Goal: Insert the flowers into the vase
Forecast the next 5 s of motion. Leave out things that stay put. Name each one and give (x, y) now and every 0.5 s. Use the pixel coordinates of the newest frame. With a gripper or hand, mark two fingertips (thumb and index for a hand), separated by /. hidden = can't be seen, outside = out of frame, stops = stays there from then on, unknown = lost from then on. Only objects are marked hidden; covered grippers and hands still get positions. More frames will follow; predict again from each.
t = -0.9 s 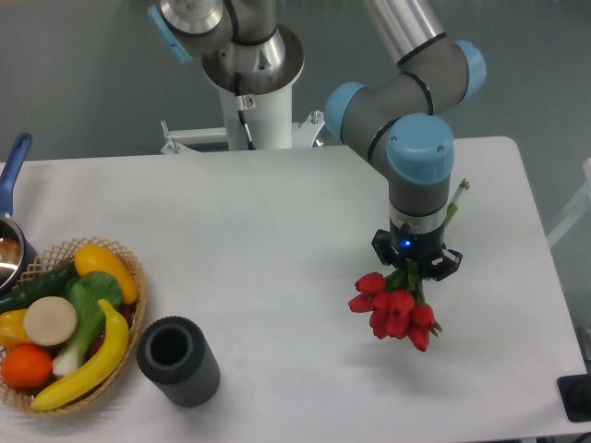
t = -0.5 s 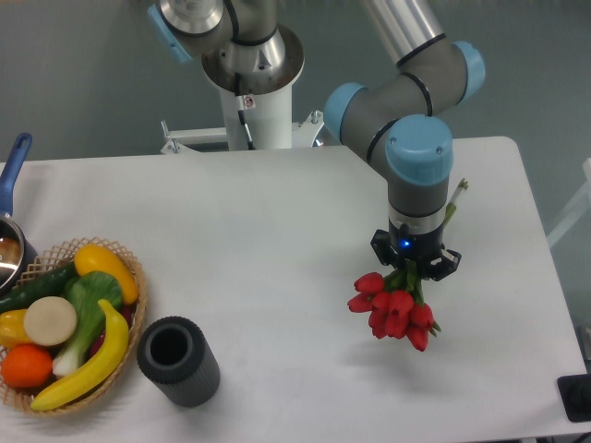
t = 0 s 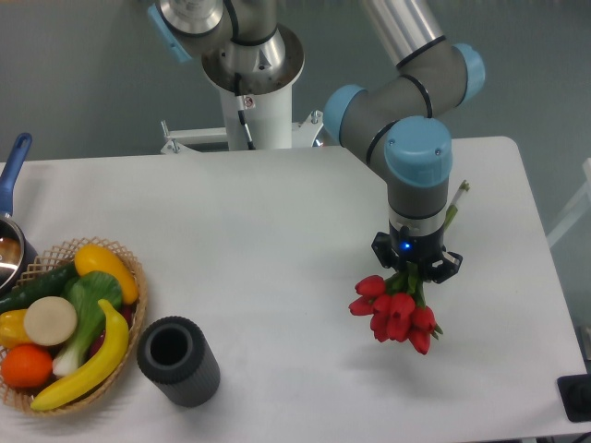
red tulip bouquet: (406, 289) (381, 323) (330, 347) (257, 349) (214, 331) (163, 298) (103, 289) (80, 296) (92, 316) (114, 327) (132, 340)
gripper: (416, 281)/(414, 281) (396, 314)/(394, 313) (339, 348)/(337, 348) (260, 366)/(253, 361) (226, 353)/(214, 342) (178, 333)/(166, 318) (115, 325)/(106, 310) (86, 331)/(78, 315) (101, 347)/(93, 330) (129, 347)/(120, 330) (146, 366)/(134, 343)

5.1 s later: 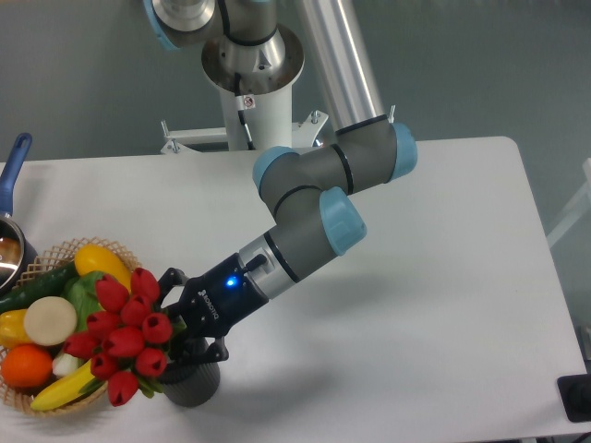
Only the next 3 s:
red tulip bouquet: (134, 341) (148, 339) (150, 338) (150, 338) (150, 338) (160, 309) (170, 281)
dark grey ribbed vase: (179, 361) (179, 361) (179, 361) (179, 361) (179, 361) (183, 337) (187, 309)
human hand: outside outside outside outside (165, 423)/(128, 399) (185, 387)/(144, 362) (209, 360)/(160, 327)
gripper: (147, 367)/(134, 343) (163, 366)/(144, 332) (175, 365)/(148, 314) (198, 345)/(166, 293) (255, 328)/(218, 286) (394, 287)/(343, 262) (478, 243)/(426, 228)

